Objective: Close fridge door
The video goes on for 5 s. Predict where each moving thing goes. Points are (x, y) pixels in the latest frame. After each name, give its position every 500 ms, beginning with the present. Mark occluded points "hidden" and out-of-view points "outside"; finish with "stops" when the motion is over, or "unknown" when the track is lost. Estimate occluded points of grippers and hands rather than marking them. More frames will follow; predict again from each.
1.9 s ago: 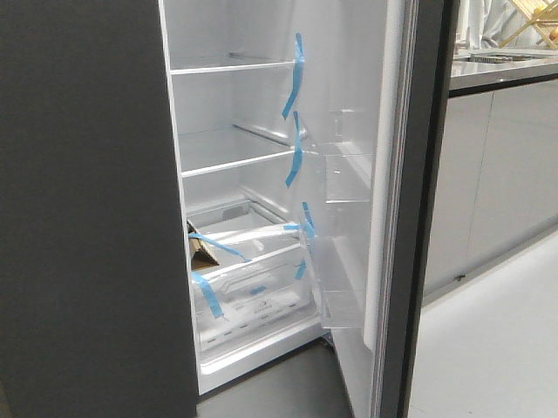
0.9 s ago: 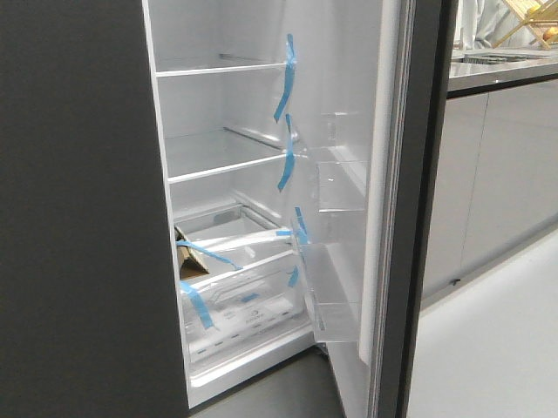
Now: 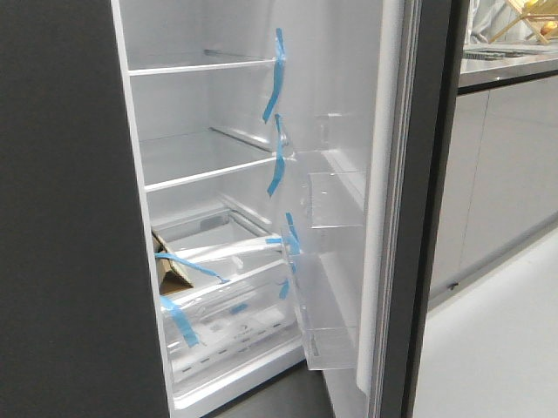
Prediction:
dark gray fridge door: (374, 198) (376, 199) (386, 201) (399, 202) (411, 204) (414, 207) (413, 208) stops

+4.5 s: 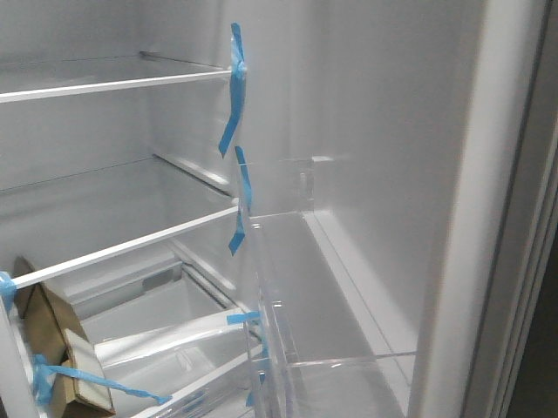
dark gray fridge door: (410, 209) (409, 209) (344, 212) (238, 208) (190, 205) (178, 206) (171, 207) stops

